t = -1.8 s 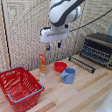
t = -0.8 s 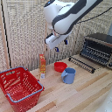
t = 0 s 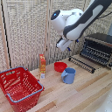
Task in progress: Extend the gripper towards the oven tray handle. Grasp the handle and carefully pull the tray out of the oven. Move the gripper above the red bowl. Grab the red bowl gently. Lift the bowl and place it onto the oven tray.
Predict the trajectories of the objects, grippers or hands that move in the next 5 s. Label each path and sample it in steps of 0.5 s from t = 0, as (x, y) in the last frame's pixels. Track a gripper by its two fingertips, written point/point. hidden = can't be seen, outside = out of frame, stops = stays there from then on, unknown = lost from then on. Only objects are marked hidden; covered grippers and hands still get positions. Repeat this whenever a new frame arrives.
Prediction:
dark metal oven tray: (100, 50) (100, 50) (100, 50) (100, 50) (100, 50) (100, 50) (100, 50) (99, 51) (96, 52) (94, 52) (94, 52)
gripper: (77, 42)/(70, 49) (84, 44)/(78, 52) (91, 46)/(86, 53) (96, 46)/(90, 53) (99, 47)/(93, 53) (100, 49)/(94, 56) (98, 52)/(96, 54) (98, 52)/(98, 52) (93, 53)/(93, 54) (88, 55)/(87, 55) (87, 54)/(84, 57)

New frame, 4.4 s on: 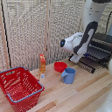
gripper: (88, 55)/(88, 55) (87, 54)/(85, 57) (86, 49)/(81, 55) (83, 43)/(77, 50) (80, 43)/(73, 50) (77, 47)/(70, 53) (77, 51)/(69, 56) (76, 57)/(69, 62) (71, 62)/(64, 66) (71, 64)/(64, 68) (70, 65)/(66, 68)

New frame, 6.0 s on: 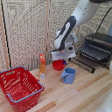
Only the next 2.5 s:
red bowl: (59, 65) (59, 58) (62, 49) (66, 40) (73, 33) (82, 33)
gripper: (66, 64)/(66, 64) (67, 59)/(66, 59) (69, 49)/(68, 49) (73, 40)/(73, 40) (81, 32)/(80, 32) (90, 34)/(90, 34)

